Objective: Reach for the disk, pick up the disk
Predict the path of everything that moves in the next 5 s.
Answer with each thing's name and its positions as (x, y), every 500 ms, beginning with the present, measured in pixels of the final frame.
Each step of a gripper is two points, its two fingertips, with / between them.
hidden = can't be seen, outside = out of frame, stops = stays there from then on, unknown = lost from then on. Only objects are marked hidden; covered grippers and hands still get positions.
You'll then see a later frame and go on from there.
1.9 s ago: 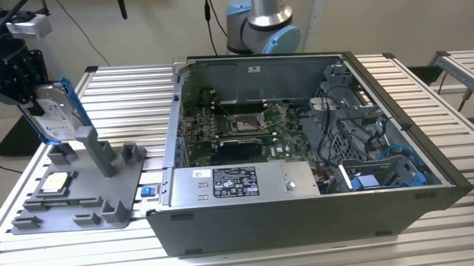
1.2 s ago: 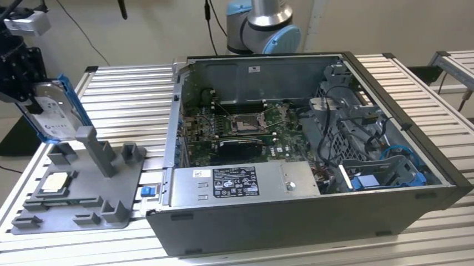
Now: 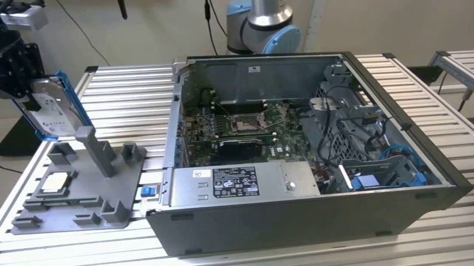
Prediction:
hard disk in blue caddy: (50, 106) (49, 105) (49, 103) (47, 100) (45, 97) (42, 94) (40, 91) (38, 88) (37, 86) stops
gripper: (36, 109)/(36, 109) (35, 107)/(35, 107) (34, 106)/(34, 106) (32, 103)/(32, 103) (29, 99)/(29, 99) (27, 96)/(27, 96) (24, 93)/(24, 93) (22, 90)/(22, 90) (20, 88)/(20, 88) (19, 86)/(19, 86) (18, 85)/(18, 85)

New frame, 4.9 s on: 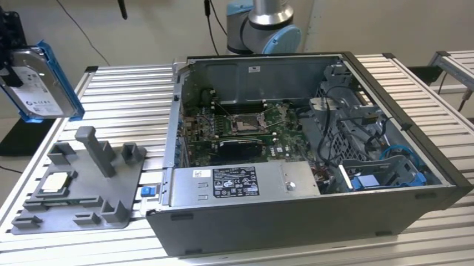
hard disk in blue caddy: (35, 83) (34, 82) (33, 81) (32, 79) (30, 77) (28, 74) (27, 72) (26, 70) (24, 67) (23, 65) (22, 63)
gripper: (18, 85)/(18, 85) (17, 84)/(17, 84) (16, 83)/(16, 83) (15, 81)/(15, 81) (13, 78)/(13, 78) (11, 76)/(11, 76) (9, 73)/(9, 73) (7, 71)/(7, 71) (6, 69)/(6, 69) (4, 67)/(4, 67) (3, 65)/(3, 65)

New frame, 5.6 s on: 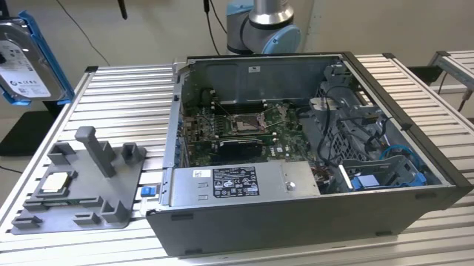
hard disk in blue caddy: (20, 61) (19, 59) (17, 57) (17, 55) (15, 53) (13, 49) (8, 42) (3, 32) (0, 24) (0, 18) (0, 13)
gripper: (1, 63)/(1, 63) outside outside outside outside outside outside outside outside outside outside

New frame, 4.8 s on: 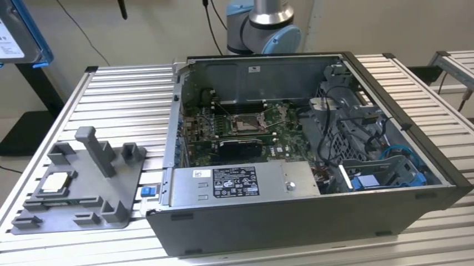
hard disk in blue caddy: (0, 14) (0, 10) (0, 7) (0, 4) (0, 4) (2, 4) (10, 4) (18, 4) (26, 3) (39, 3) (55, 3)
gripper: outside outside outside outside outside outside outside outside outside (15, 0)/(15, 0) outside

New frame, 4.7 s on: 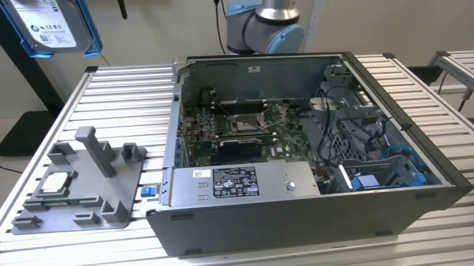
hard disk in blue caddy: (46, 3) (61, 2) (76, 2) (92, 1) (107, 1) (122, 1) (135, 0) (149, 0) (159, 0) (171, 0) (182, 0)
gripper: (22, 0)/(22, 0) outside outside outside outside outside outside outside outside outside outside

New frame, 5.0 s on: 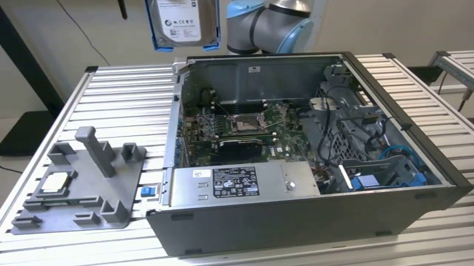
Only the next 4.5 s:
hard disk in blue caddy: (182, 0) (191, 0) (201, 0) (210, 0) (218, 0) (226, 0) (235, 0) (245, 0) (256, 0) (264, 0)

